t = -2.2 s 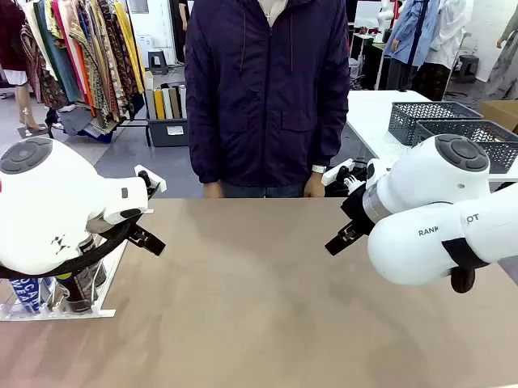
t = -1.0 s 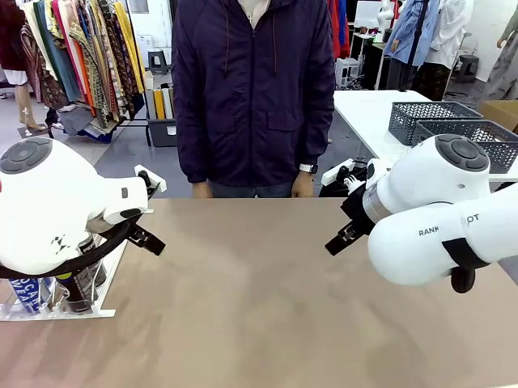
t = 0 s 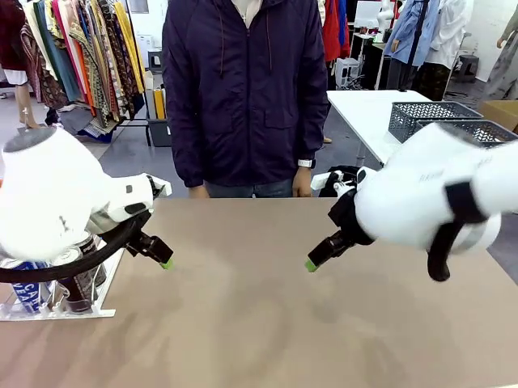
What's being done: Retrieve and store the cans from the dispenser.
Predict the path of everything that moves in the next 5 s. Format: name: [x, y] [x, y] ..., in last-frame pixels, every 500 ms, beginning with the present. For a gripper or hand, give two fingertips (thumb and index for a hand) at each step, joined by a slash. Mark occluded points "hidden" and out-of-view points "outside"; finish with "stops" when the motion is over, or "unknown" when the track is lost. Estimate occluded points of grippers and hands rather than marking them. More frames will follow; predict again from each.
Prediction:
dark gray plastic basket: [467, 146] [467, 146] [467, 146] [462, 152] [439, 179] [416, 206] [399, 231] [403, 242] stops
hand on the left: [209, 207]/[203, 217] [281, 192]/[276, 201] [353, 177]/[348, 185] [407, 165]/[402, 174] [383, 168]/[379, 180] [360, 170]/[357, 185] [340, 174]/[338, 192] [311, 186]/[312, 203] [219, 207]/[213, 217] stops
hand on the right: [293, 195]/[298, 205] [335, 170]/[336, 181] [377, 145]/[375, 157] [410, 128]/[406, 141] [408, 145]/[410, 153] [406, 161]/[414, 166] [406, 175]/[414, 176] [397, 180]/[387, 186] [312, 200]/[317, 210] [306, 202]/[310, 212] [309, 203]/[313, 213]
robot's left gripper: [169, 265]/[141, 256] [52, 158]/[53, 182] outside outside outside outside outside [2, 240]/outside [18, 249]/outside [35, 268]/outside [37, 268]/outside
robot's right gripper: [333, 255]/[308, 263] [449, 205]/[451, 177] outside outside outside stops

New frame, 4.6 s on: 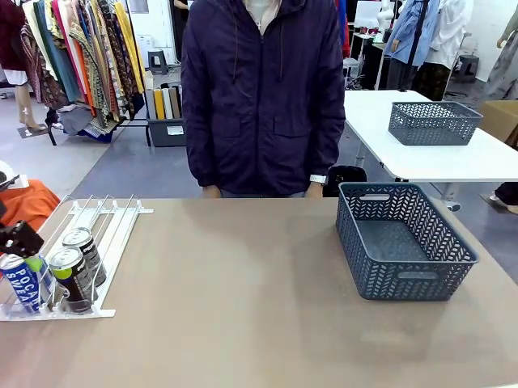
blue Pocari Sweat can: [23, 280] [22, 281] [21, 281] [21, 280] [18, 274] [1, 249] [0, 236] [24, 224] [88, 229] [170, 249] [252, 270]
blue Pocari Sweat can: [29, 262] [29, 262] [29, 262] [30, 262] [28, 267] [17, 284] stops
hand on the left: [220, 206]/[215, 216] [223, 207]/[217, 217] [225, 207]/[219, 217] [237, 207]/[231, 217] [250, 206]/[244, 216] [246, 205]/[241, 215] [246, 205]/[240, 215] [245, 205]/[239, 215] outside outside outside
hand on the right: [305, 203]/[309, 213] [310, 203]/[314, 213] [315, 203]/[319, 213] [324, 202]/[328, 212] [332, 200]/[337, 211] stops
robot's left gripper: [36, 268]/outside [37, 268]/outside [34, 270]/outside [31, 272]/[2, 276] [22, 263]/outside outside outside outside [162, 220]/[136, 218] [266, 258]/[241, 253] [281, 271]/[257, 265]

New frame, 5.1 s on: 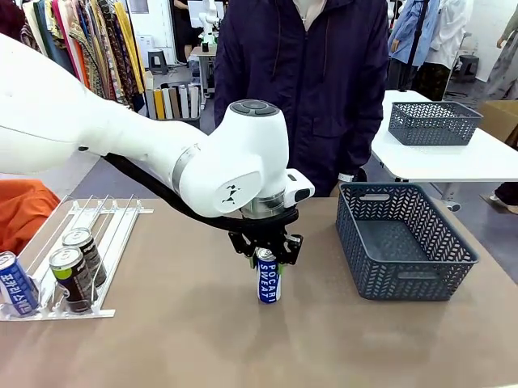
blue Pocari Sweat can: [269, 274] [269, 274] [269, 273] [270, 273] [270, 273] [270, 273] [283, 259] [352, 224] [387, 211] stops
hand on the left: outside outside outside outside [231, 184]/[228, 191] [270, 226]/[241, 245] [299, 245]/[278, 263] [366, 208]/[365, 222] [392, 191]/[399, 200] [319, 175]/[315, 181] [266, 191]/[260, 198]
hand on the right: [330, 199]/[335, 209] [331, 199]/[336, 210] [333, 199]/[337, 210] [333, 200]/[338, 210] outside outside outside outside outside [360, 198]/[365, 208] [359, 198]/[364, 208]
robot's left gripper: [280, 271]/[257, 264] [281, 271]/[253, 263] [284, 250]/[243, 240] [228, 184]/[188, 191] [21, 156]/[7, 188] outside outside outside outside outside [15, 229]/outside

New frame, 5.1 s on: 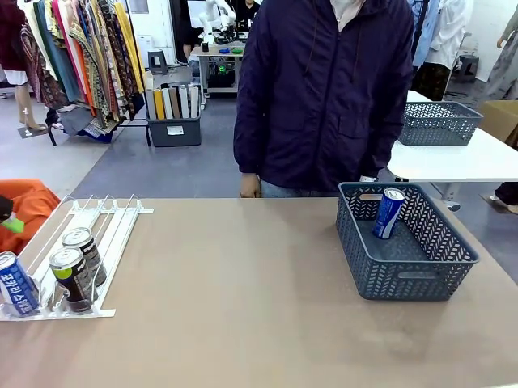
blue Pocari Sweat can: [17, 284] [17, 284] [17, 284] [17, 284] [15, 285] [15, 283] [19, 273] [14, 213] [13, 215] [78, 218] [142, 220]
hand on the left: [259, 196]/[253, 204] [262, 200]/[257, 207] [260, 200]/[254, 207] [251, 204]/[245, 212] [248, 204]/[242, 213] stops
hand on the right: [359, 198]/[363, 208] [360, 198]/[365, 208] [359, 198]/[363, 208] outside outside outside [335, 199]/[340, 209] [334, 199]/[339, 209] [334, 199]/[339, 209] outside outside
robot's left gripper: [22, 230]/outside [15, 235]/outside [23, 257]/outside [26, 274]/outside [20, 277]/outside [19, 277]/outside [26, 263]/outside [6, 195]/outside outside outside [81, 188]/[57, 193]

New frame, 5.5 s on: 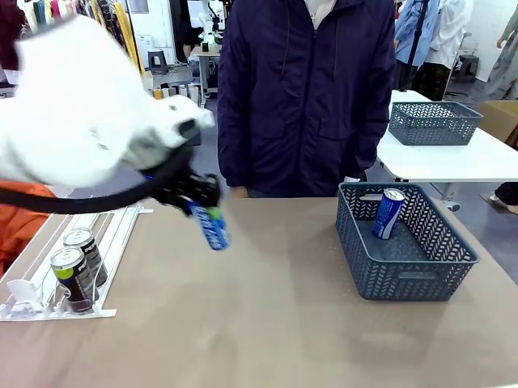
blue Pocari Sweat can: [207, 223] [224, 235] [241, 248] [257, 260] [258, 261] [259, 261] [259, 261] [259, 261] [349, 196] [365, 195] [362, 210]
hand on the left: [248, 206]/[242, 215] outside outside outside outside [277, 186]/[274, 194] [277, 207]/[271, 213] [271, 238]/[267, 252] [357, 169]/[353, 185] [346, 162]/[340, 174] [309, 170]/[303, 178]
robot's left gripper: [217, 215]/[194, 213] [262, 247]/[239, 240] [265, 260]/[243, 254] [268, 259]/[246, 253] [270, 229]/[231, 220] [169, 161]/[132, 167] [27, 163]/[29, 185] outside outside stops

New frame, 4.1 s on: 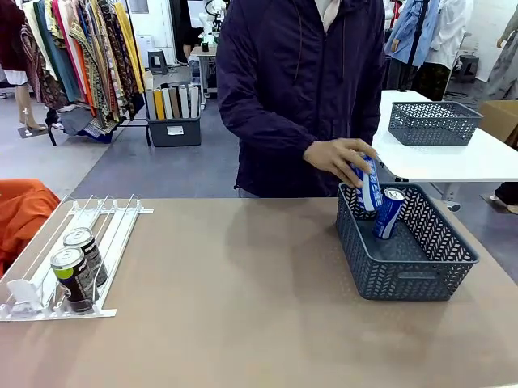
dark gray plastic basket: [403, 242] [403, 242] [403, 242] [403, 242] [403, 242] [409, 232] [416, 218] [433, 187] [456, 150] [465, 147] [467, 147]
blue Pocari Sweat can: [388, 213] [388, 213] [388, 213] [388, 213] [388, 213] [390, 204] [393, 192] [405, 167] [428, 140] [441, 139] [446, 139]
blue Pocari Sweat can: [367, 183] [364, 198] [362, 213] [362, 213] [362, 213] [366, 205] [371, 195] [393, 173] [430, 147] [447, 146] [452, 146]
black and green can: [73, 280] [73, 280] [73, 280] [73, 280] [73, 280] [73, 280] [73, 280] [73, 280] [73, 279] [71, 273] [67, 252]
hand on the left: [375, 155]/[370, 171] [338, 163]/[333, 175] [302, 171]/[295, 179] [267, 192]/[262, 199] [286, 192]/[280, 197] [315, 184]/[314, 195] [344, 176]/[349, 195] [386, 160]/[395, 177] [435, 144]/[444, 150] [444, 144]/[450, 153] [395, 157]/[395, 170]
hand on the right: outside outside outside outside [364, 181]/[370, 190] [374, 174]/[380, 180] [386, 165]/[392, 168] [397, 145]/[400, 149] [408, 122]/[406, 130] [415, 123]/[412, 132] [399, 138]/[395, 150]
robot's left gripper: outside outside outside [37, 202]/[17, 222] [80, 238]/[40, 246] [83, 247]/[41, 253] [93, 260]/[51, 264] [94, 259]/[52, 264] [87, 265]/[59, 267] [86, 263]/[58, 265] [74, 223]/[44, 223]

